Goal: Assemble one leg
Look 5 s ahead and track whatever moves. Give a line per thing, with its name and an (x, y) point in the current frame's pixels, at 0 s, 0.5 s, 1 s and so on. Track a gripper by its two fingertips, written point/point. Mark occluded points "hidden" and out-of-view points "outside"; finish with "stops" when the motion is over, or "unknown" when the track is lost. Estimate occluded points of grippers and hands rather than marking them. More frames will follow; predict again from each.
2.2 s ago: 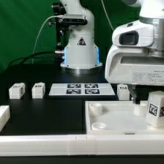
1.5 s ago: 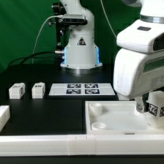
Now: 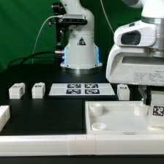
white table leg with tags: (158, 110) (157, 110) (157, 111) (156, 111) (156, 111) (156, 111) (157, 111) (158, 111) (158, 111) (158, 112) (157, 113)
robot gripper: (148, 105)/(163, 105) (147, 102)/(163, 108) (145, 100)/(163, 109) (141, 102)/(163, 107) (142, 107)/(163, 102) (147, 109)/(163, 101) (150, 108)/(163, 103) (149, 105)/(163, 105) (150, 103)/(163, 108) (151, 101)/(163, 110) (146, 99)/(163, 111)

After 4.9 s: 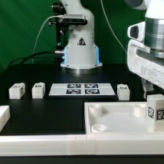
robot gripper: (148, 99)/(163, 112) (140, 103)/(163, 109) (139, 108)/(163, 104) (143, 110)/(163, 102) (148, 109)/(163, 104) (149, 106)/(163, 107) (150, 104)/(163, 109) (154, 102)/(163, 111) (154, 101)/(163, 112) (148, 101)/(163, 112) (143, 103)/(163, 111)

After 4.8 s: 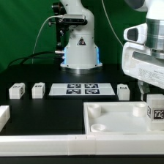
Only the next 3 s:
white table leg with tags: (156, 112) (156, 112) (156, 112) (159, 112) (158, 112) (150, 112) (149, 112)
white square tabletop: (123, 121) (123, 121) (123, 121) (125, 120) (124, 118) (119, 116) (119, 118)
robot gripper: (145, 101)/(163, 112) (141, 106)/(163, 108) (142, 111)/(163, 103) (150, 110)/(163, 106) (147, 108)/(163, 109) (139, 107)/(162, 112) (131, 106)/(163, 115)

